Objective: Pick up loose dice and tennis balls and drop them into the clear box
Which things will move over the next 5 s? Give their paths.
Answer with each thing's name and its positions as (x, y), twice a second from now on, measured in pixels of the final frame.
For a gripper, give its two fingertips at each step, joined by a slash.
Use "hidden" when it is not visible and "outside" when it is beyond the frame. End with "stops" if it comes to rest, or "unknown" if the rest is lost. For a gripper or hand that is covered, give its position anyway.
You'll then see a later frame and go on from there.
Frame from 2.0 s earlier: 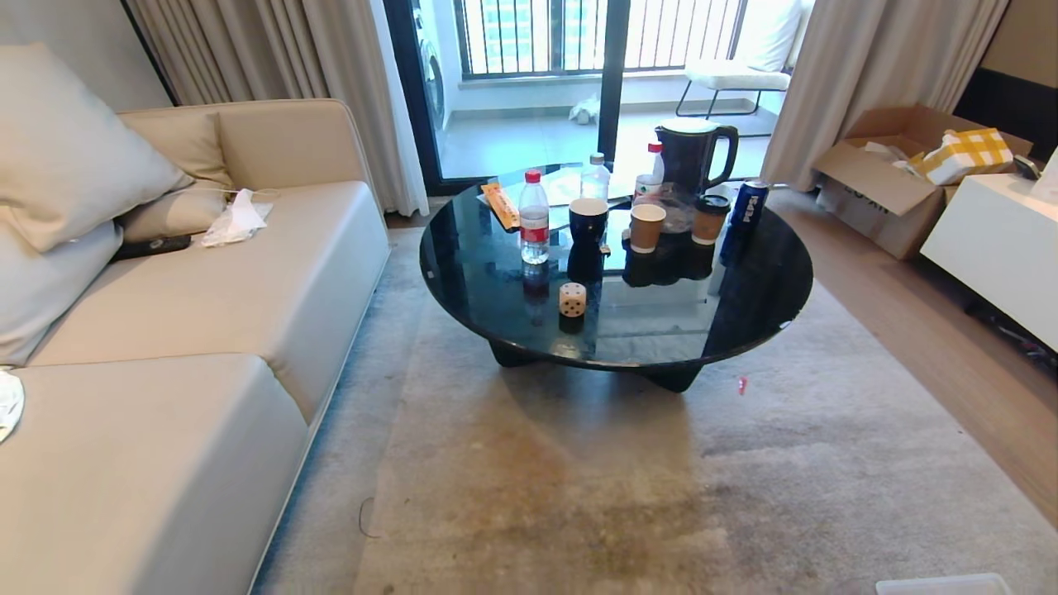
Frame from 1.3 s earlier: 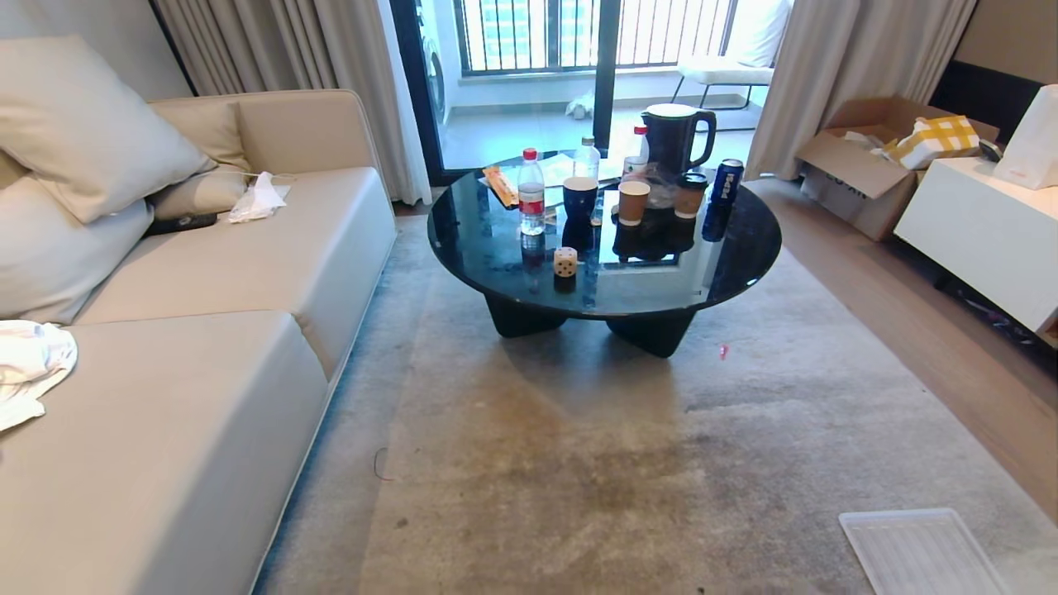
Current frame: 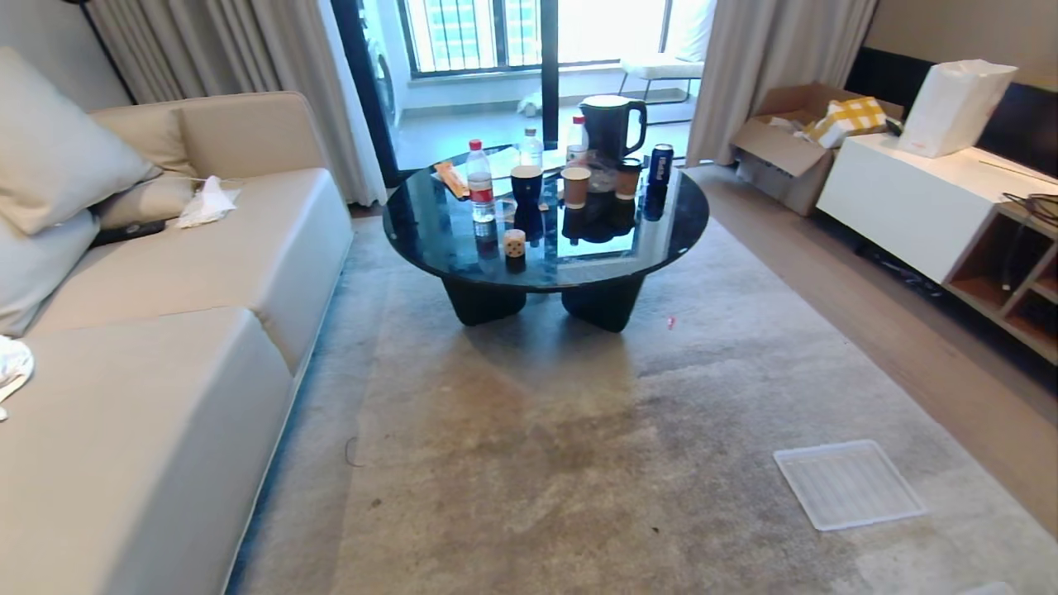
beige die with black dots: (514, 243) (390, 262) (287, 291) (229, 303) (220, 293) (192, 266) (157, 240) (113, 212) (60, 183) hidden hidden

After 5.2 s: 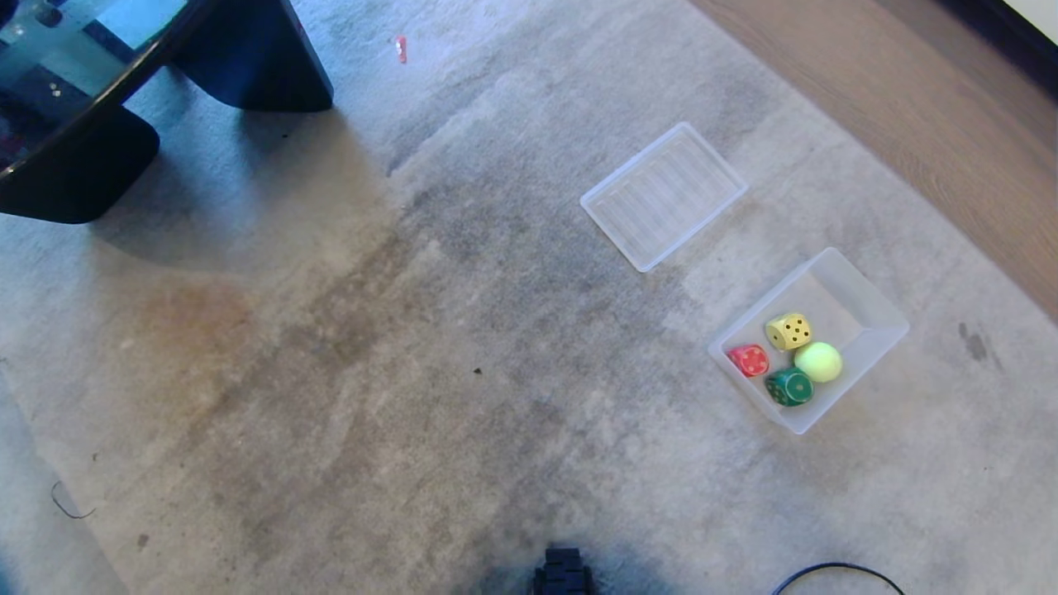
yellow-green tennis ball: hidden hidden hidden hidden hidden (1011, 418) (957, 346) (931, 338) (881, 306) (831, 273) (827, 271)
robot's right gripper: outside outside outside outside outside (963, 373)/(1021, 391) (931, 318)/(979, 338) (911, 313)/(954, 332) (884, 285)/(942, 311) (906, 284)/(953, 304) (1025, 311)/(1027, 312)

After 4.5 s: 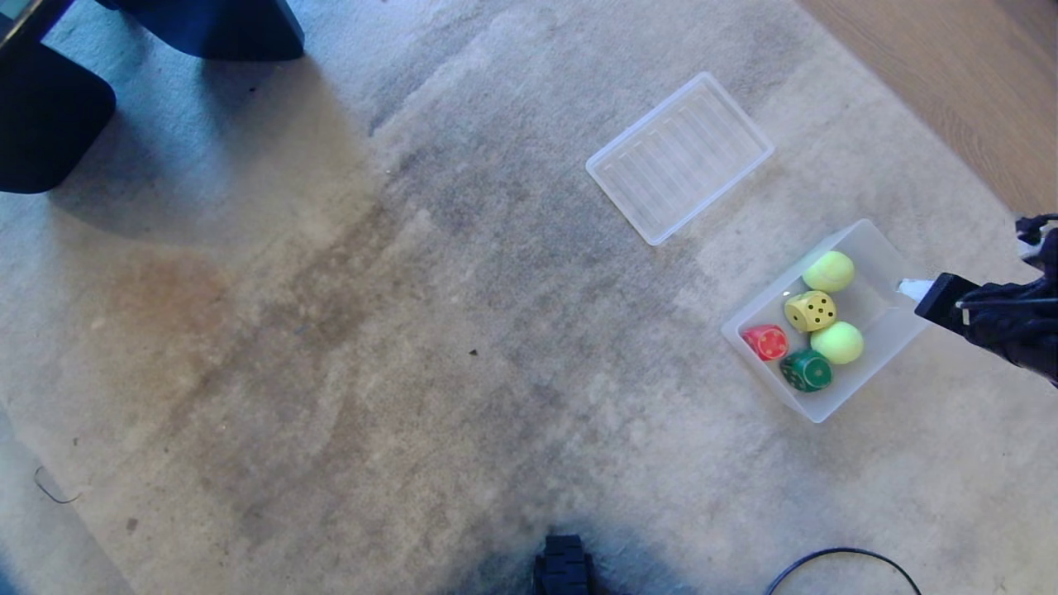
robot's right gripper: (910, 284)/(955, 304) (1036, 316)/(1038, 317) outside outside outside outside outside outside outside stops

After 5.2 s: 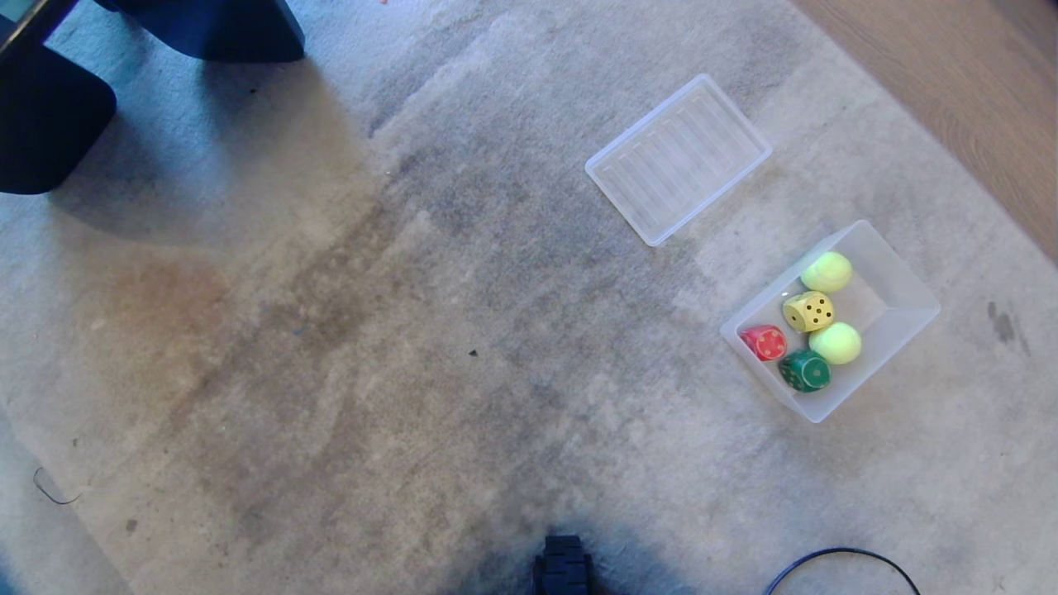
yellow-green tennis ball: (827, 271) (827, 271) (817, 280) (795, 302) (777, 325) (763, 347) (751, 370) (742, 392) (736, 416) (733, 437) (730, 456)
beige die with black dots: hidden hidden hidden hidden hidden (51, 180) (109, 210) (153, 237) (189, 264) (212, 285) (229, 304)

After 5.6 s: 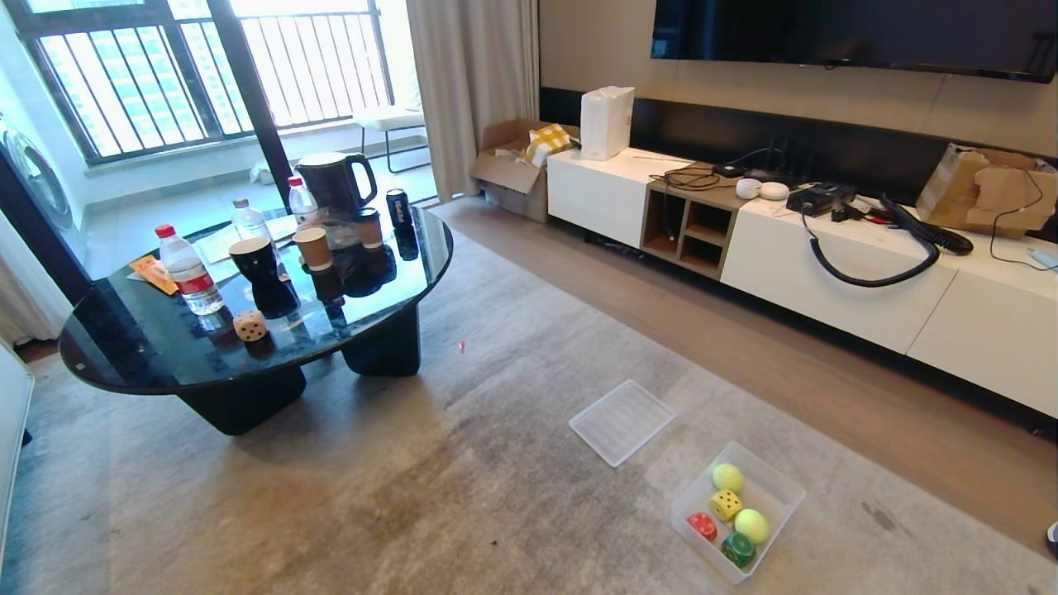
yellow-green tennis ball: (727, 478) (787, 506) (901, 572) hidden hidden hidden hidden hidden hidden hidden hidden
beige die with black dots: (250, 326) (329, 303) (449, 277) (561, 268) (615, 267) (621, 279) (631, 301) (642, 329) (655, 360) (673, 402) (688, 442)

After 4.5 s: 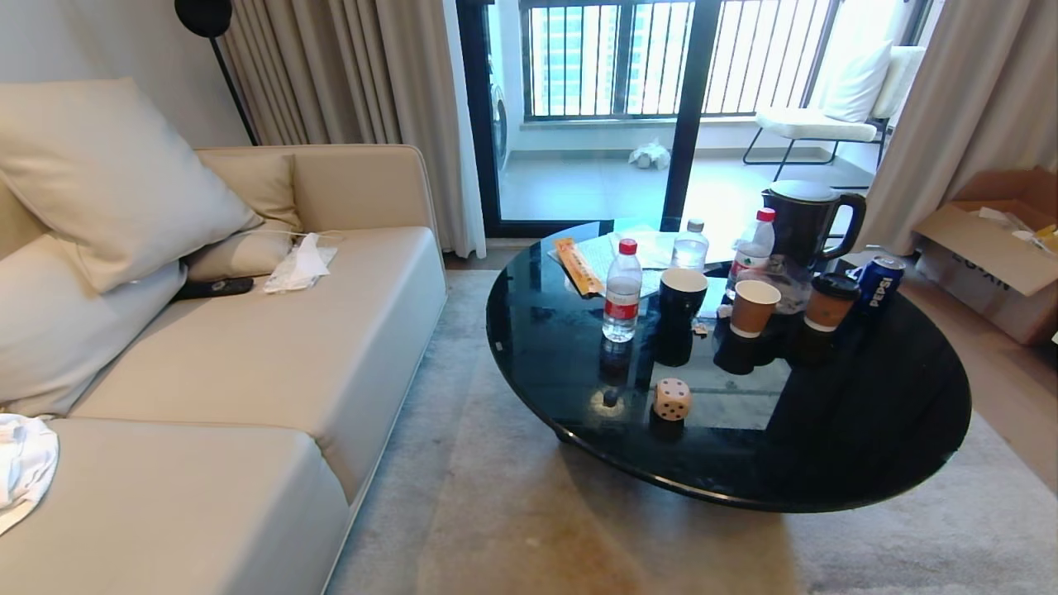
beige die with black dots: (671, 398) (688, 440) (698, 463) (698, 463) (698, 463) (698, 463) (697, 463) (697, 467) (711, 483) stops
robot's right gripper: outside outside outside outside (884, 376)/(886, 376) (753, 381)/(754, 381) (707, 430)/(751, 426) (681, 458)/(740, 449) (669, 461)/(734, 451) (688, 470)/(759, 458) (690, 471)/(759, 460)

